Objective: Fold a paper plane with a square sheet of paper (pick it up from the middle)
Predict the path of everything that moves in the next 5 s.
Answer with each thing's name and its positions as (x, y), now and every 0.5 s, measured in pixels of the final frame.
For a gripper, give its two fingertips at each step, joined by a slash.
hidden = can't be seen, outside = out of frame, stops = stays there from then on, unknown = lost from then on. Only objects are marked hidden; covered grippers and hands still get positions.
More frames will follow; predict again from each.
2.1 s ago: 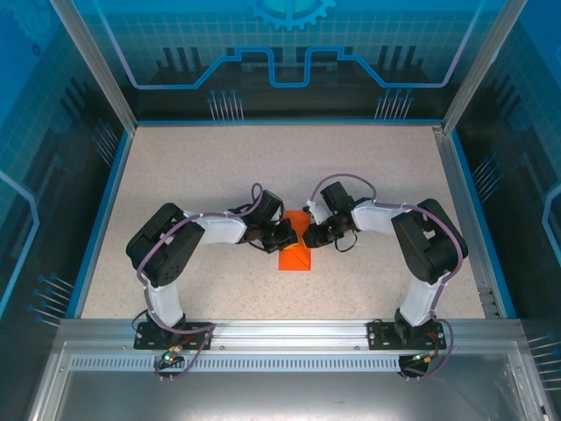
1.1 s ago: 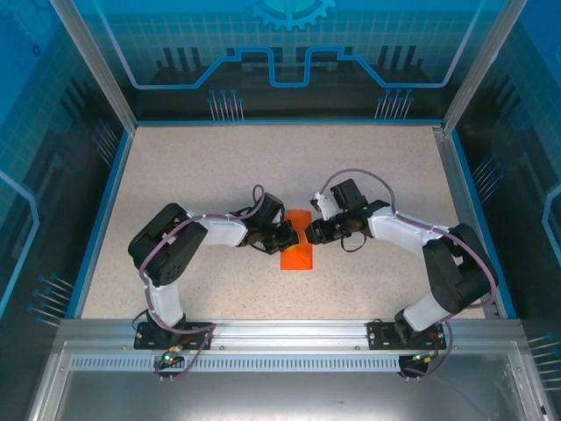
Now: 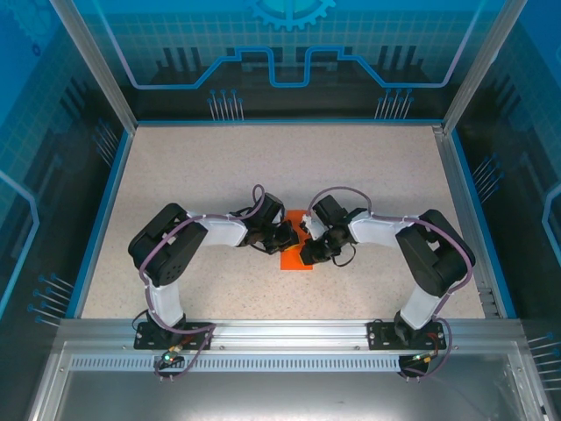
robot's left gripper: (297, 244)/(297, 244) (297, 244)/(297, 244) (298, 245)/(298, 245) (298, 246)/(298, 245) (298, 246)/(299, 246) (298, 246)/(299, 245) (295, 242)/(302, 239) (302, 253)/(305, 251) (301, 252)/(303, 251) (296, 247)/(299, 246) (284, 237)/(287, 235)
robot's right gripper: (303, 262)/(305, 262) (305, 263)/(307, 263) (307, 265)/(309, 264) (311, 267)/(313, 267) (320, 272)/(322, 272) (302, 260)/(305, 261) (307, 264)/(309, 264) stops

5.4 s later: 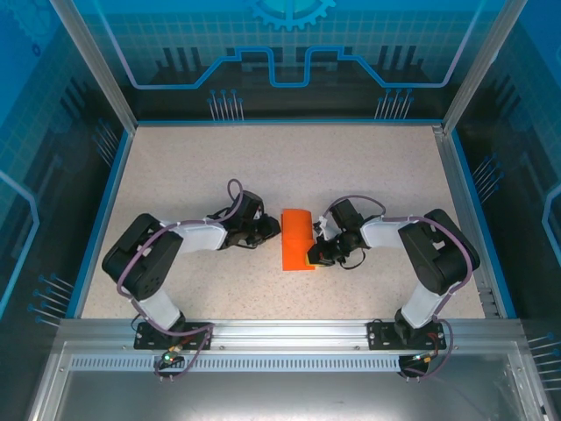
robot's left gripper: (274, 233)/(278, 230) (298, 243)/(301, 241) (296, 246)/(299, 245) (295, 246)/(298, 245) (295, 245)/(298, 244) (293, 234)/(297, 232) (289, 233)/(293, 231) (288, 232)/(293, 230) (292, 235)/(296, 233) (296, 240)/(300, 238) (298, 239)/(302, 238)
robot's right gripper: (308, 263)/(308, 263) (307, 262)/(308, 262) (300, 255)/(302, 256) (308, 265)/(310, 265) (319, 265)/(322, 265) (307, 220)/(308, 220) (306, 223)/(307, 224) (301, 212)/(303, 213) (305, 212)/(309, 213) (316, 240)/(326, 243) (311, 245)/(320, 248)

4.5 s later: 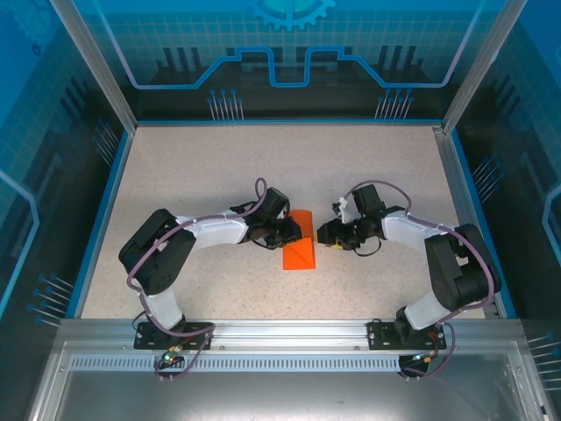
orange folded paper: (298, 240) (298, 240) (298, 240) (298, 240) (297, 240) (297, 240) (297, 241) (296, 241) (299, 243) (311, 229) (328, 223)
robot's left gripper: (296, 240)/(300, 238) (298, 239)/(302, 238) (297, 241)/(301, 239) (297, 242)/(301, 240) (297, 241)/(301, 240) (296, 243)/(301, 240) (291, 238)/(300, 234) (283, 229)/(293, 224) (270, 234)/(281, 228) (257, 237)/(271, 229) (244, 234)/(258, 225)
robot's right gripper: (316, 240)/(326, 244) (311, 246)/(320, 248) (309, 248)/(317, 251) (308, 248)/(314, 251) (305, 245)/(310, 247) (306, 244)/(308, 245) (307, 246)/(308, 246) (307, 246)/(308, 246) (309, 248)/(310, 248) (318, 235)/(319, 235) (338, 219)/(340, 218)

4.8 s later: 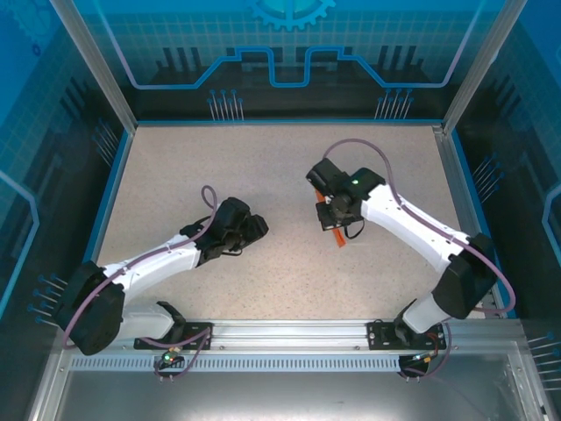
orange folded paper: (329, 218) (328, 232) (321, 235) (314, 239) (314, 239) (313, 240) (308, 243) (303, 244) stops
robot's left gripper: (248, 235)/(262, 227) (232, 237)/(246, 227) (203, 246)/(220, 232) (241, 237)/(251, 232) (298, 237)/(304, 235) (301, 235)/(307, 233) (298, 234)/(303, 232) (298, 231)/(303, 229) (293, 234)/(299, 233) (289, 237)/(294, 236) (287, 239)/(291, 238)
robot's right gripper: (334, 220)/(335, 220) (326, 230)/(329, 228) (284, 251)/(295, 246) (311, 227)/(322, 228) (329, 242)/(335, 244) (325, 245)/(330, 247) (315, 253)/(320, 255) (323, 240)/(331, 244) (317, 241)/(327, 245) (314, 241)/(324, 245) (310, 243)/(321, 247)

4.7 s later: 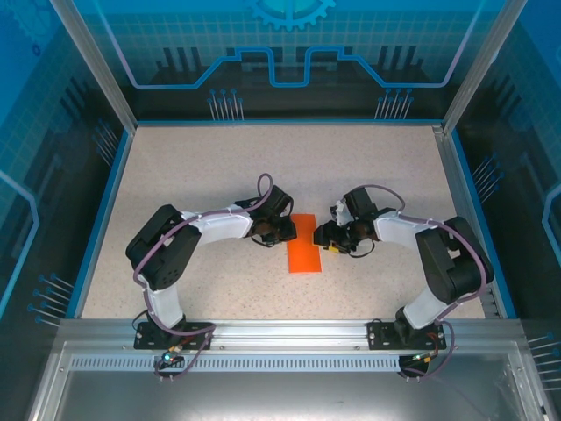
robot's left gripper: (288, 237)/(292, 236) (287, 240)/(291, 239) (286, 240)/(290, 240) (286, 240)/(290, 240) (286, 240)/(290, 240) (285, 240)/(290, 239) (285, 239)/(298, 241) (296, 264)/(310, 275) (289, 264)/(304, 278) (291, 260)/(302, 270) (294, 261)/(300, 266)
robot's right gripper: (313, 243)/(324, 247) (310, 242)/(321, 246) (310, 243)/(321, 248) (307, 245)/(318, 249) (305, 240)/(314, 244) (305, 235)/(308, 236) stops

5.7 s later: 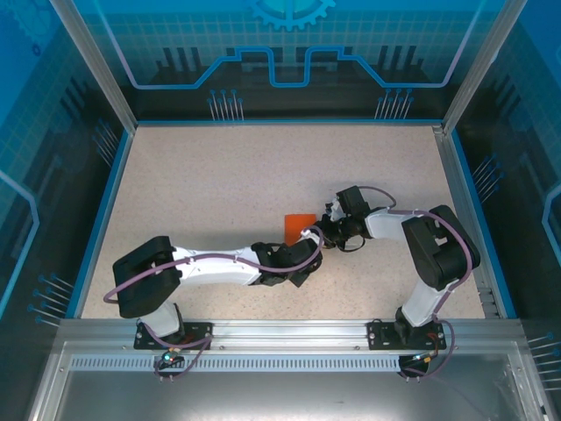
robot's left gripper: (300, 261)/(301, 261) (297, 255)/(298, 255) (297, 258)/(297, 258) (297, 259)/(297, 259) (298, 255)/(298, 255) (297, 256)/(297, 256) (296, 257)/(296, 257) (292, 255)/(292, 255) stops
robot's right gripper: (307, 238)/(311, 241) (312, 235)/(319, 240) (316, 230)/(322, 233) (318, 230)/(325, 232) (314, 223)/(319, 224) (303, 223)/(307, 224) (300, 228)/(304, 229) stops

